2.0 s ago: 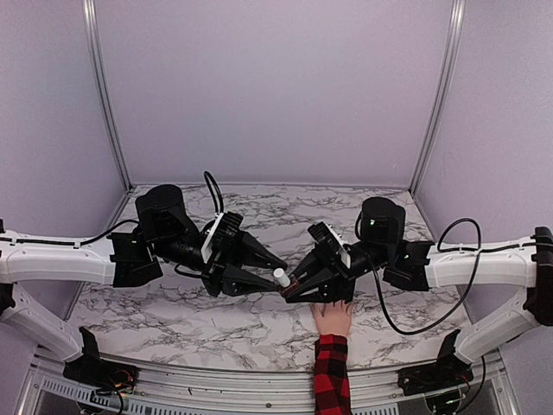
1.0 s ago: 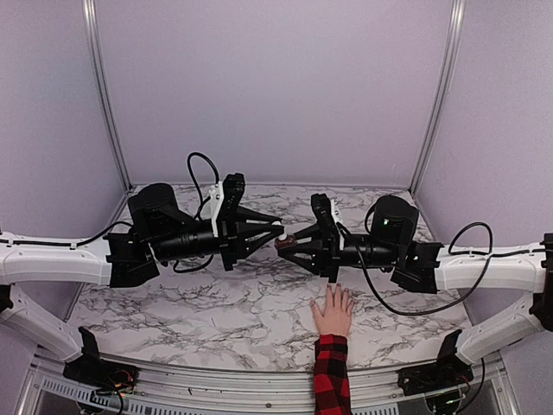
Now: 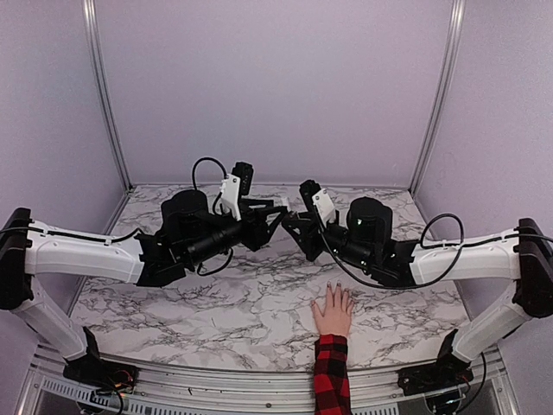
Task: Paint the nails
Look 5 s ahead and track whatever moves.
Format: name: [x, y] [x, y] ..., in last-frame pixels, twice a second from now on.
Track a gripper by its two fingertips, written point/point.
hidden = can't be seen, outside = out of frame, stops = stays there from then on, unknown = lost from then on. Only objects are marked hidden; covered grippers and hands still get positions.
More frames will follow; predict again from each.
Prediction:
dark red nail polish bottle: [290, 217] [287, 232] [281, 271] [281, 279] [282, 278] [282, 269] [284, 238] [289, 219] [291, 220] [291, 219] [284, 245]
white brush cap: [286, 205] [282, 220] [274, 259] [273, 268] [273, 267] [274, 257] [278, 224] [282, 206] [284, 208] [286, 208] [277, 234]
robot's left gripper: [271, 203]/[284, 209] [255, 210]/[260, 235] [262, 236]/[254, 268] [277, 250]/[267, 277] [279, 258]/[273, 276] [278, 257]/[275, 265] [280, 225]/[281, 231] [284, 203]/[288, 206] [282, 207]/[287, 208] [268, 191]/[285, 204] [271, 224]/[269, 256]
robot's right gripper: [283, 223]/[289, 219] [280, 241]/[283, 233] [278, 282]/[274, 273] [279, 292]/[273, 284] [279, 292]/[273, 284] [277, 283]/[272, 275] [278, 249]/[277, 241] [283, 223]/[288, 217] [285, 224]/[292, 219] [285, 224]/[291, 219] [277, 263]/[277, 254]

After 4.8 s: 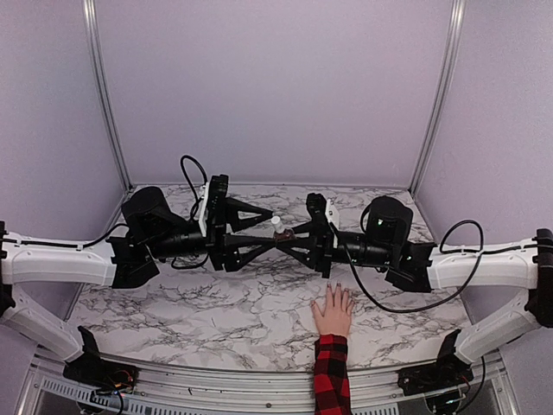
dark red nail polish bottle: [284, 236] [282, 264] [282, 278] [282, 279] [281, 279] [278, 281] [276, 283] [274, 286] [273, 287] stops
white brush cap: [277, 224] [277, 253] [276, 267] [273, 268] [271, 268] [269, 270] [266, 272] [262, 276] [261, 277] stops
robot's left gripper: [270, 213]/[274, 241] [273, 240]/[266, 269] [280, 249]/[273, 273] [281, 261]/[275, 280] [281, 265]/[276, 283] [277, 260]/[272, 281] [274, 264]/[269, 285] [269, 271]/[265, 288] [267, 273]/[263, 288] [265, 276]/[263, 285] [266, 271]/[262, 289]
robot's right gripper: [278, 244]/[280, 236] [281, 279]/[277, 270] [281, 291]/[276, 283] [280, 290]/[275, 283] [278, 291]/[273, 285] [277, 294]/[272, 288] [275, 294]/[271, 288] [273, 296]/[269, 290] [273, 297]/[269, 291] [272, 301]/[269, 295] [271, 302]/[268, 295]

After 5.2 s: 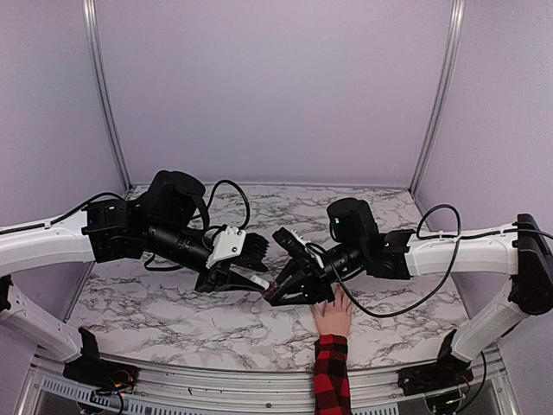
dark red nail polish bottle: [271, 291] [271, 292] [271, 292] [271, 291] [268, 286] [270, 277] stops
white brush cap: [259, 282] [259, 282] [259, 282] [259, 281] [257, 277] [258, 267] stops
robot's left gripper: [266, 271]/[262, 289] [265, 273]/[261, 290] [265, 275]/[261, 289] [262, 280]/[260, 287] [260, 275]/[259, 282] [260, 266]/[259, 272] [260, 262]/[259, 268] stops
robot's right gripper: [271, 303]/[268, 296] [271, 303]/[268, 296] [271, 303]/[268, 297] [271, 303]/[267, 296] [267, 298]/[265, 290] [266, 288]/[266, 279] [267, 282]/[268, 273] stops

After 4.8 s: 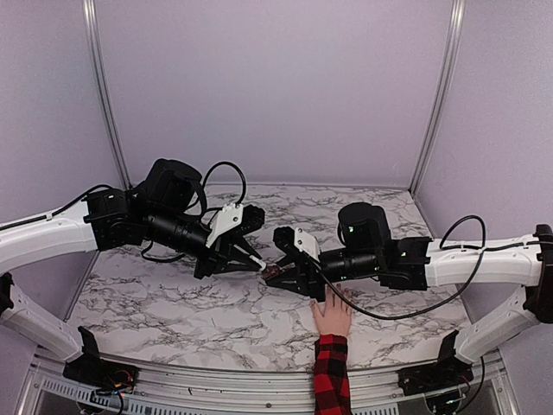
dark red nail polish bottle: [271, 273] [272, 273] [273, 273] [275, 272] [276, 273] [278, 275] [280, 277] [282, 277] [282, 278] [280, 283] [280, 282]
robot's right gripper: [268, 281]/[269, 272] [269, 281]/[270, 272] [270, 281]/[271, 273] [271, 281]/[273, 272] [275, 284]/[277, 276] [276, 284]/[277, 275] [276, 288]/[276, 279] stops

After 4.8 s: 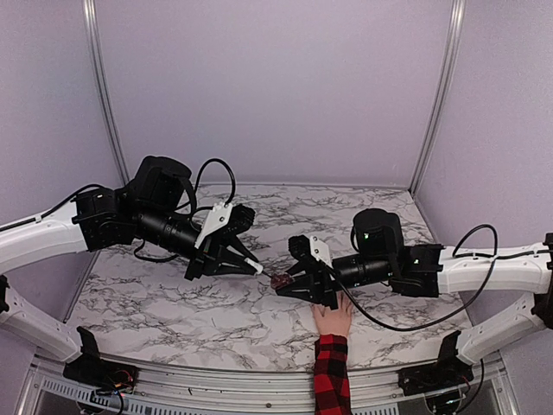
dark red nail polish bottle: [281, 282] [280, 284] [279, 285] [281, 282] [283, 279] [309, 258] [335, 239] stops
white brush cap: [257, 267] [257, 268] [257, 268] [257, 268] [257, 266] [269, 269] [286, 273] [298, 274] [301, 282] [301, 286] [298, 290]
robot's left gripper: [255, 262]/[254, 269] [255, 262]/[254, 269] [255, 263]/[254, 270] [255, 263]/[254, 270] [255, 262]/[254, 269] [260, 260]/[260, 266] [288, 267]/[289, 272] [295, 275]/[296, 279] [296, 281]/[297, 285] [295, 286]/[297, 288] [292, 289]/[295, 290]
robot's right gripper: [277, 292]/[277, 283] [277, 292]/[277, 283] [276, 295]/[276, 286] [277, 293]/[276, 284] [280, 290]/[280, 281] [312, 260]/[314, 253] [332, 244]/[336, 240] [333, 246]/[337, 242] stops

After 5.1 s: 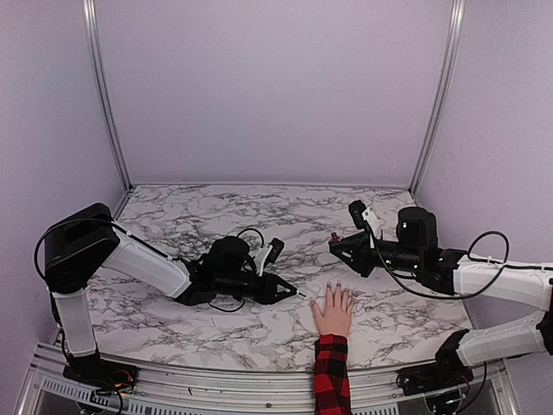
white brush cap: [296, 291] [301, 296] [302, 298] [303, 298] [304, 299] [304, 298] [304, 295] [302, 293] [303, 294] [305, 298] [305, 299]
robot's left gripper: [291, 290]/[294, 291] [295, 294]/[298, 294] [296, 297]/[299, 297] [298, 297]/[301, 297] [298, 299]/[301, 299] [299, 296]/[302, 296] [299, 293]/[302, 294] [295, 292]/[298, 292] [299, 294]/[302, 294] stops

